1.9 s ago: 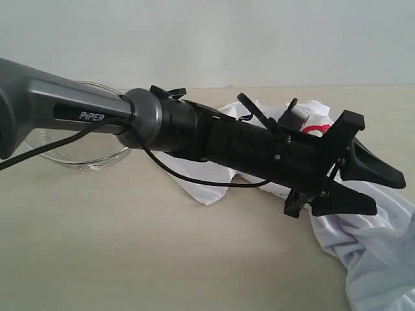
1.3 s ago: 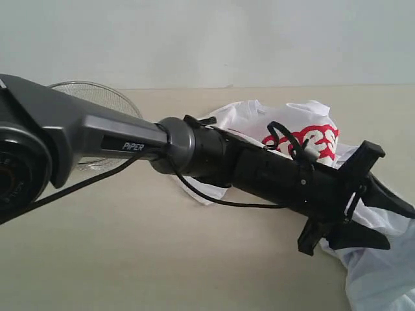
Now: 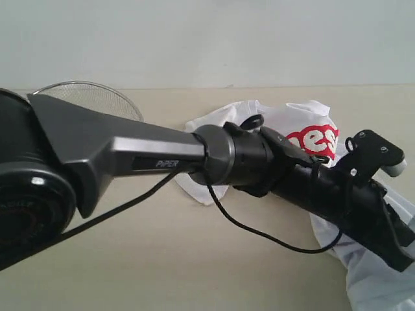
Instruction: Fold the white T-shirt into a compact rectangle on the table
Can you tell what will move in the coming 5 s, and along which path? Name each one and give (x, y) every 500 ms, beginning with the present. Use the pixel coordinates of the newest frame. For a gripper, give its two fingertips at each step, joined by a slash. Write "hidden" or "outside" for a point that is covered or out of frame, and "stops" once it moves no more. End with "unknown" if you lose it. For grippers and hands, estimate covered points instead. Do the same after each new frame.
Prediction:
white T-shirt: (318, 191) (315, 191) (300, 207) (279, 216) (276, 216) (274, 216) (271, 216) stops
robot's left gripper: outside (380, 234)/(382, 237) (265, 291)/(267, 294) outside outside outside (139, 310)/outside (175, 249)/(177, 251) (157, 281)/(159, 283) (146, 287)/(148, 289) (127, 274)/(129, 275)
robot's right gripper: outside outside outside outside (387, 244)/(387, 244) (409, 306)/(409, 306) outside outside outside outside outside

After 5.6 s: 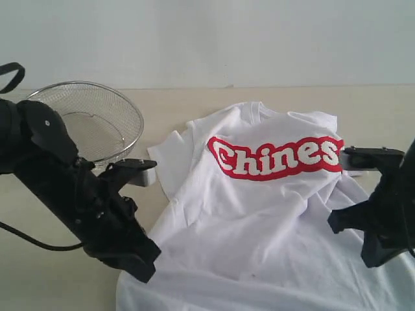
white T-shirt: (270, 219) (270, 219) (270, 219) (272, 218) (272, 218) (272, 218) (271, 218) (267, 216) (263, 216) (259, 215) (255, 215)
wire mesh basket: (78, 125) (78, 125) (78, 125) (78, 125) (78, 126) (77, 127) (71, 126) (46, 124) (34, 124) (25, 124) (25, 124)
robot's left gripper: (150, 274)/(152, 275) outside outside (162, 269)/(164, 270) (171, 145)/(173, 146) (185, 156)/(186, 157) (178, 157)/(180, 158) (132, 132)/(133, 133) (145, 124)/(147, 124) (189, 136)/(191, 137) (161, 136)/(162, 136)
robot's right gripper: (369, 267)/(369, 267) (342, 246)/(342, 246) (341, 244)/(341, 244) (367, 238)/(367, 238) (345, 161)/(345, 161) (345, 162)/(345, 162) (347, 161)/(347, 161) (354, 156)/(355, 156) (342, 148)/(342, 148) (345, 166)/(345, 166) (382, 164)/(382, 164)

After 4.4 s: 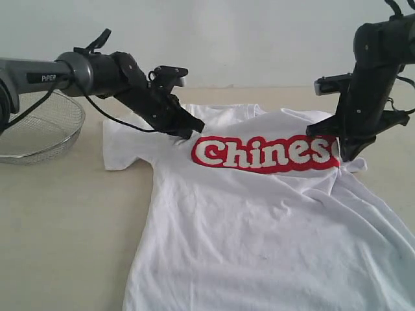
robot's left gripper: (189, 136)/(191, 136) (166, 136)/(168, 137) (156, 138)/(158, 138) (171, 134)/(172, 134) (191, 138)/(192, 138) (199, 185)/(201, 185) (186, 220)/(187, 221) (196, 137)/(198, 138) (189, 129)/(191, 129) (190, 149)/(192, 149) (190, 149)/(192, 150)
robot's right gripper: (345, 159)/(345, 159) (370, 165)/(370, 165) outside (350, 112)/(350, 112) (319, 164)/(319, 164) (330, 195)/(330, 195) (354, 229)/(354, 229) (373, 87)/(373, 87) (344, 102)/(344, 102) (323, 109)/(344, 118) (312, 128)/(332, 138)

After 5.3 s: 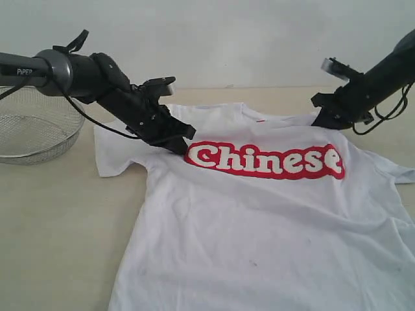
white T-shirt: (259, 214) (259, 207) (258, 218) (246, 227) stops
robot's right gripper: (311, 135)/(311, 135) (281, 91)/(281, 91) (219, 174)/(219, 174) (209, 216)/(217, 211) (242, 137)/(264, 116) (383, 113)/(384, 113) (349, 135)/(357, 137) (333, 160)/(355, 168) (312, 198)/(334, 206) (308, 188)/(319, 192) (314, 195)/(321, 198)

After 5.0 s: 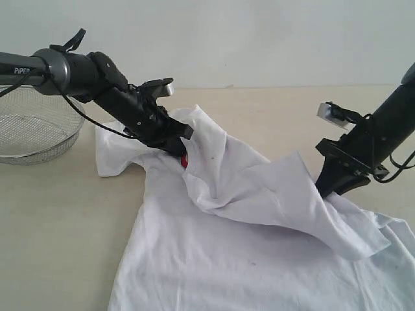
white T-shirt: (246, 227) (253, 221) (260, 216) (261, 213) (262, 213) (262, 213) (262, 213) (262, 213) (262, 212) (262, 209) (262, 208)
robot's left gripper: (184, 156)/(185, 156) (184, 156)/(185, 156) (184, 157)/(185, 157) (184, 157)/(186, 157) (184, 158)/(186, 159) (185, 150)/(186, 151) (187, 145)/(188, 145) (186, 165)/(187, 165) (192, 183)/(193, 183) (192, 191)/(193, 192) (189, 107)/(191, 108)
robot's right gripper: (314, 195)/(321, 198) (309, 166)/(309, 166) (354, 98)/(354, 98) (413, 78)/(413, 78) outside outside (292, 96)/(293, 96) (281, 126)/(281, 126) (285, 126)/(285, 126) (312, 117)/(312, 117) (332, 92)/(333, 92)

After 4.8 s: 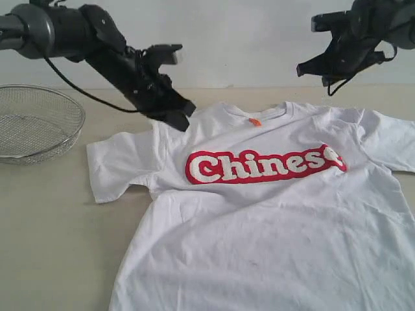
white T-shirt: (262, 209) (262, 208) (262, 208) (259, 206) (255, 204) stops
robot's left gripper: (187, 134)/(188, 134) (201, 128)/(202, 129) (208, 125)/(209, 125) (185, 112)/(186, 112) (177, 103)/(179, 103) (162, 85)/(163, 85) (188, 119)/(189, 119) (185, 170)/(186, 170) (184, 174)/(185, 174) (183, 170)/(185, 170) (184, 167)/(185, 167)
robot's right gripper: (326, 85)/(327, 85) (326, 106)/(327, 106) (325, 121)/(325, 121) (306, 131)/(306, 131) (296, 126)/(297, 126) (343, 70)/(344, 70) outside outside (413, 134)/outside (387, 134)/(399, 139) (398, 112)/(398, 112)

